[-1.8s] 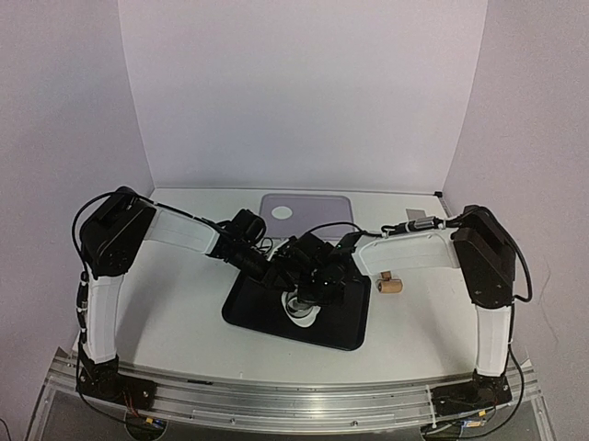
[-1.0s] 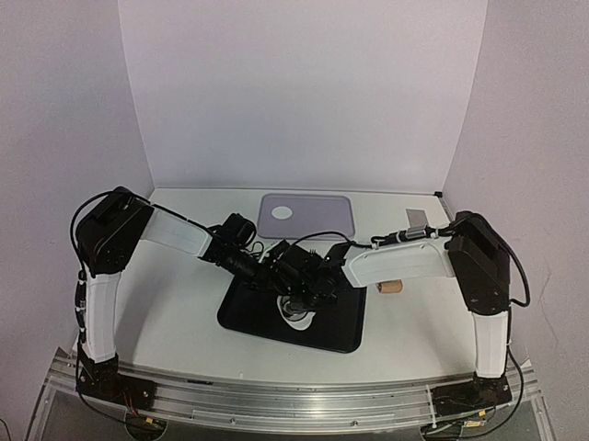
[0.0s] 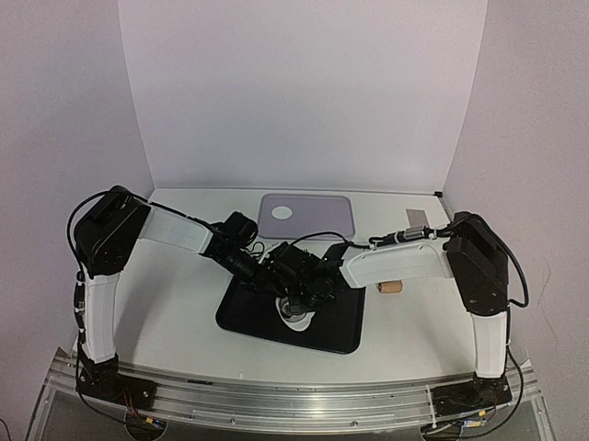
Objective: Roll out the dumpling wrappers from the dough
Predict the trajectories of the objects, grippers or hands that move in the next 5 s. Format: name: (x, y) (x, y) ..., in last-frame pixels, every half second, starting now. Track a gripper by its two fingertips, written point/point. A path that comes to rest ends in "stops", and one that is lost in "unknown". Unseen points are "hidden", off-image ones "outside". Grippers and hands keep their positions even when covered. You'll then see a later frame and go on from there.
metal ring cutter: (293, 310) (288, 311) (288, 312) (291, 312) (295, 310) (296, 308) (297, 305) (291, 278) (212, 272) (193, 283) (185, 293)
robot's left gripper: (283, 300)/(283, 300) (279, 302)/(279, 302) (277, 303)/(277, 303) (280, 304)/(280, 304) (283, 302)/(283, 302) (286, 299)/(286, 299) (288, 295)/(288, 295) (282, 268)/(282, 268) (202, 250)/(202, 250) (178, 286)/(178, 286) (179, 285)/(179, 285)
robot's right gripper: (306, 302)/(306, 302) (302, 303)/(302, 303) (300, 303)/(300, 303) (304, 303)/(304, 303) (307, 301)/(307, 301) (309, 299)/(309, 299) (311, 294)/(311, 294) (305, 268)/(305, 268) (220, 257)/(220, 257) (196, 292)/(197, 292) (185, 290)/(199, 289)

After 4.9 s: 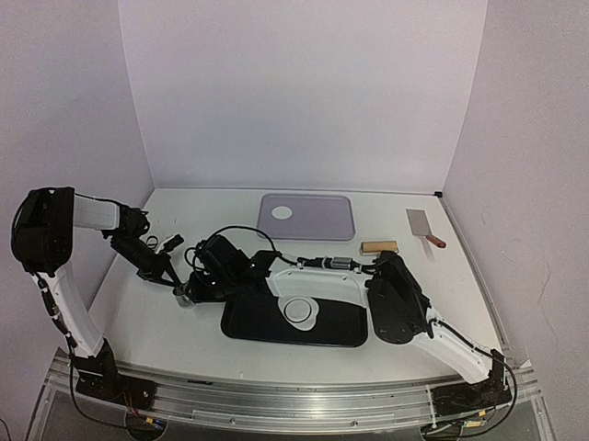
metal scraper with wooden handle: (422, 227) (422, 227) (422, 227) (422, 227) (422, 227) (422, 227) (423, 226) (437, 212) (430, 188) (403, 179) (383, 204)
robot's left gripper: (178, 285)/(178, 285) (178, 281)/(178, 281) (174, 273)/(174, 273) (171, 274)/(175, 276) (168, 264)/(176, 269) (213, 229)/(221, 239) (228, 238)/(236, 249) (240, 241)/(247, 252) (268, 244)/(272, 260) (275, 259)/(276, 270) (275, 267)/(275, 270)
robot's right gripper: (186, 293)/(199, 293) (187, 268)/(204, 267) (227, 258)/(245, 257) (323, 218)/(349, 218) (413, 217)/(442, 217) (422, 237)/(446, 239) (425, 248)/(435, 248) (433, 247)/(439, 247) (461, 213)/(467, 211) (438, 207)/(443, 203) (432, 220)/(435, 212)

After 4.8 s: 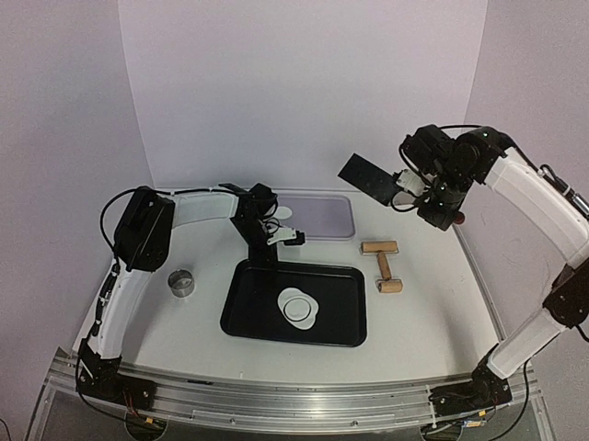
metal scraper with wooden handle: (387, 188) (379, 222) (372, 256) (364, 290) (339, 286) (329, 291) (323, 294) (320, 289) (320, 292) (318, 297) (313, 301)
robot's right gripper: (435, 217)/(439, 210) (419, 230)/(422, 221) (402, 260)/(403, 251) (429, 288)/(427, 280) (407, 272)/(406, 263) (397, 284)/(394, 276) (392, 280)/(389, 272) (385, 277)/(383, 268) (388, 281)/(385, 273) stops

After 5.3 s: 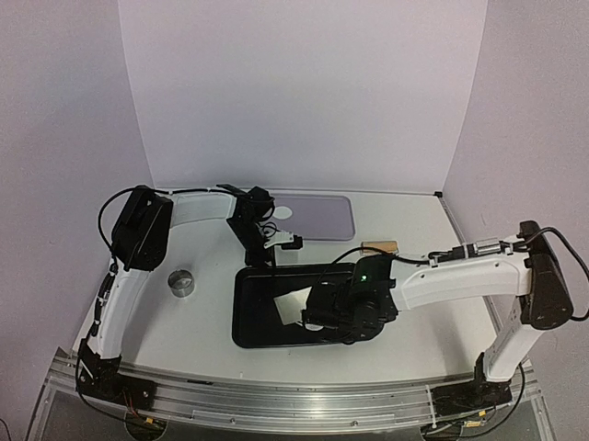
metal scraper with wooden handle: (310, 302) (308, 298) (317, 295) (318, 298) (318, 300) (334, 301) (343, 306) (355, 308) (363, 301) (357, 294) (361, 289)
robot's right gripper: (376, 289)/(373, 282) (359, 283)/(357, 275) (386, 281)/(383, 273) (386, 282)/(382, 274) (385, 283)/(382, 276) (393, 284)/(390, 277) (399, 286)/(395, 278) (418, 292)/(414, 285) (429, 275)/(426, 268) (425, 271)/(422, 263) (423, 286)/(420, 278)

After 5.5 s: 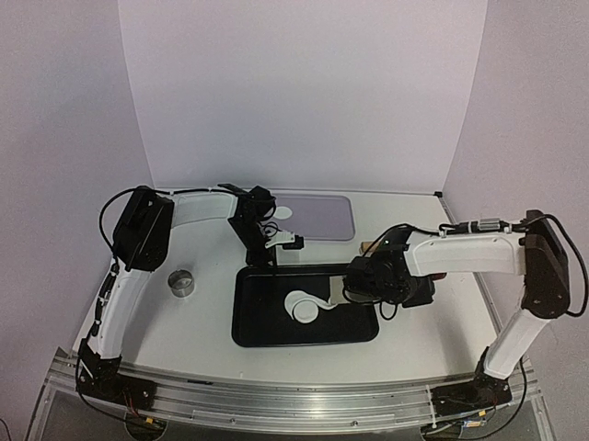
irregular white dough sheet: (306, 301) (303, 296) (302, 294) (307, 292) (307, 292) (304, 293) (298, 295) (295, 296) (292, 295) stops
metal scraper with wooden handle: (365, 285) (356, 272) (351, 261) (358, 254) (366, 278) (359, 281) (347, 276) (331, 272) (314, 268) (314, 268) (322, 271)
robot's right gripper: (427, 279)/(425, 271) (415, 272)/(414, 264) (405, 261)/(404, 254) (414, 250)/(413, 242) (427, 277)/(426, 270) (416, 283)/(415, 276) (402, 278)/(402, 270) (386, 274)/(386, 266) (368, 267)/(367, 260) (361, 260)/(359, 253) (365, 256)/(363, 249)

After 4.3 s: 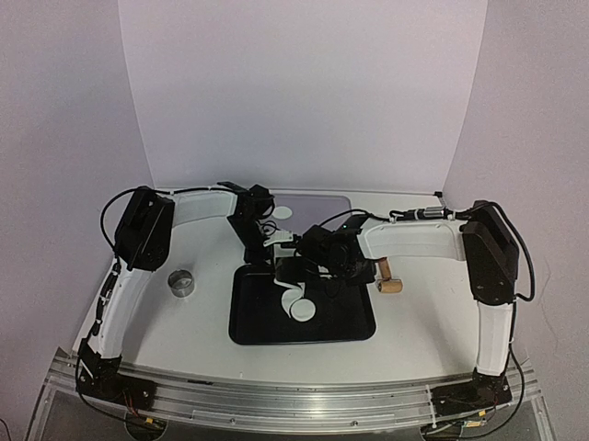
irregular white dough sheet: (290, 295) (290, 294) (290, 292) (291, 291) (290, 291) (285, 295) (273, 304) (262, 313) (252, 321) stops
metal scraper with wooden handle: (311, 267) (319, 270) (327, 273) (345, 272) (345, 274) (312, 283) (296, 280) (280, 278) (269, 276) (306, 279) (343, 282)
robot's right gripper: (365, 263)/(364, 256) (362, 260)/(360, 253) (384, 258)/(382, 251) (403, 261)/(401, 254) (405, 264)/(403, 257) (370, 273)/(368, 266) (336, 277)/(333, 270) (327, 276)/(322, 270) (334, 251)/(330, 244) (408, 256)/(406, 249) (419, 271)/(417, 264)

